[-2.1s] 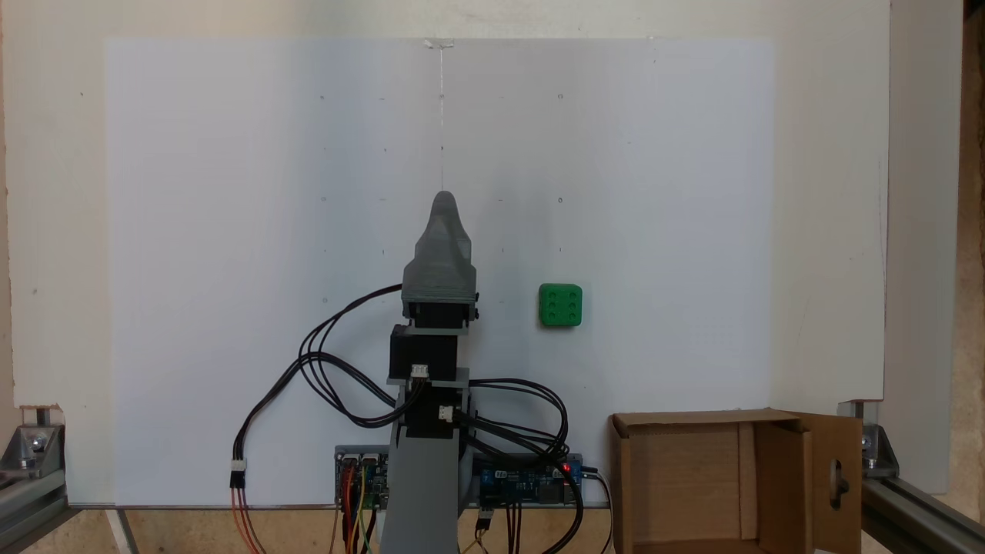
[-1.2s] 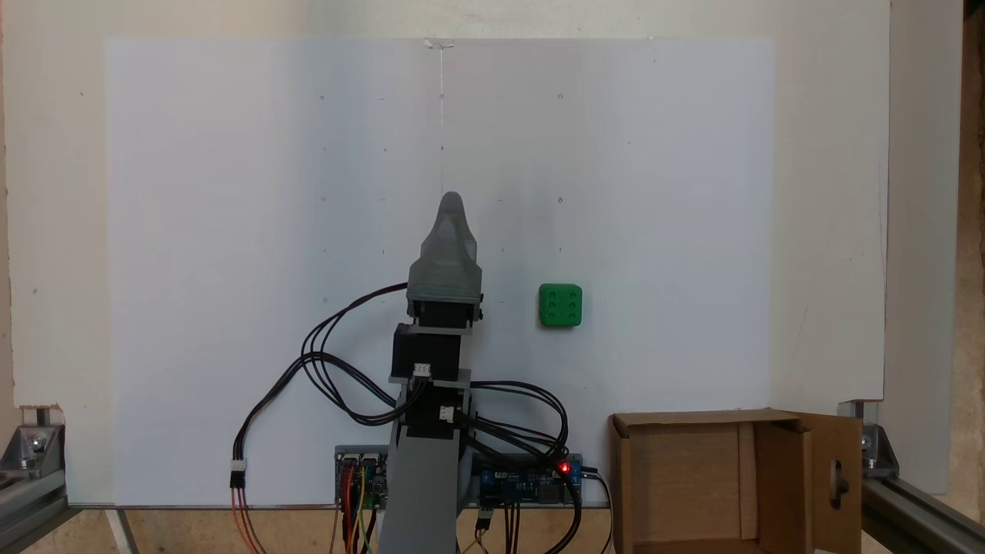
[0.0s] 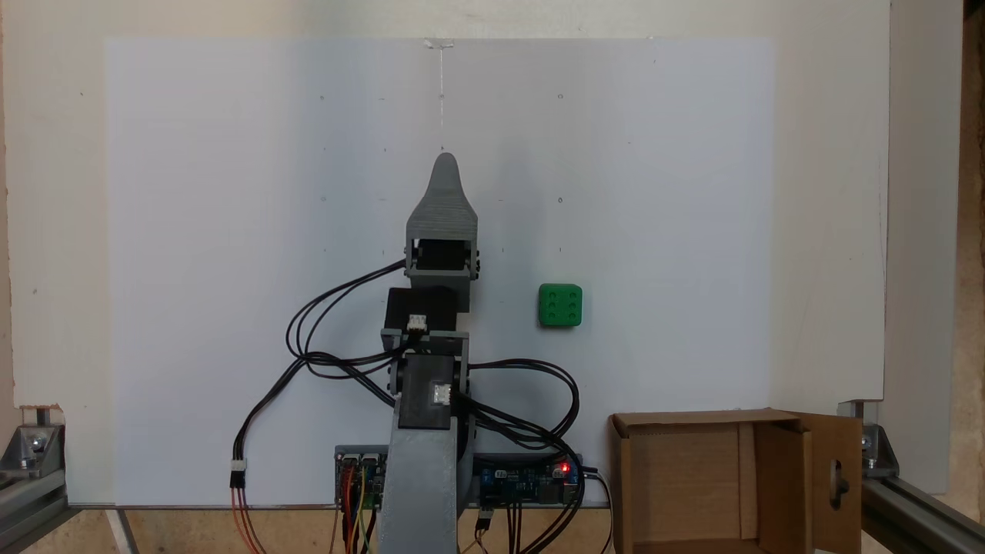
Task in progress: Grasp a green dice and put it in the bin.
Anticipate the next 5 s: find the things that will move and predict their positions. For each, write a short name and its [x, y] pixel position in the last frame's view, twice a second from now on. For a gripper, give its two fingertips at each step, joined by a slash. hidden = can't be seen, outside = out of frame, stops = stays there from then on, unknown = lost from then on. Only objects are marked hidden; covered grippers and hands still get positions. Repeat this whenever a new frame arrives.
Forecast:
grey robot gripper: [445, 154]/[445, 162] [476, 194]/[474, 203] [506, 263]/[504, 280] [526, 287]/[523, 322] [570, 278]/[561, 334] [573, 272]/[565, 333] [574, 267]/[565, 329] [575, 261]/[566, 325] stops

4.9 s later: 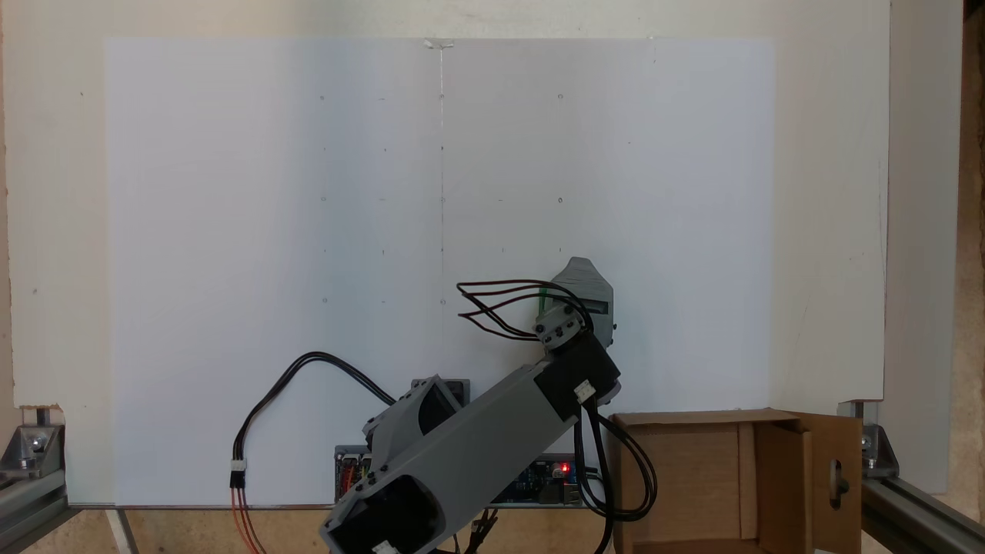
green dice: [560, 305] hidden [560, 305] [560, 305] [560, 305] [560, 305] [560, 305] [555, 308] [575, 320] [644, 337] [709, 415]
grey robot gripper: [580, 259]/[568, 319] [568, 265]/[560, 325] [576, 262]/[565, 323] [574, 259]/[564, 323] [573, 256]/[564, 323] [569, 259]/[562, 324] [566, 271]/[560, 325] [561, 290]/[554, 328] [584, 304]/[569, 339] [659, 324]/[626, 351] [730, 415]/[686, 417]

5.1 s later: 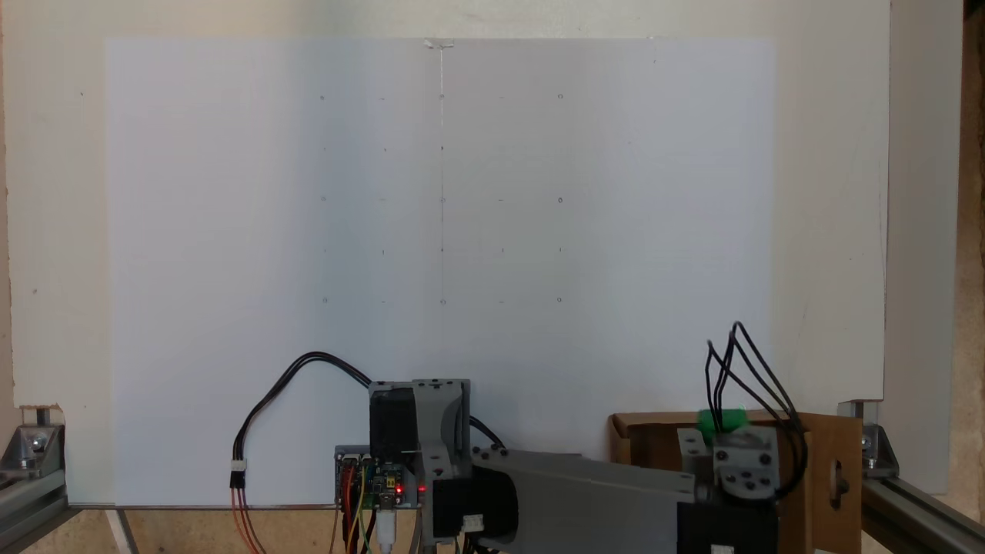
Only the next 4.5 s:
green dice: [722, 434] [714, 466] hidden [728, 520] stops
grey robot gripper: [743, 437]/[699, 432] [739, 474]/[693, 462] [774, 495]/[708, 482] [845, 291]/[794, 314] [486, 71]/[483, 89] [417, 125]/[418, 136] [440, 169]/[440, 175] [436, 189]/[436, 195] [433, 192]/[433, 198] [446, 192]/[446, 198]

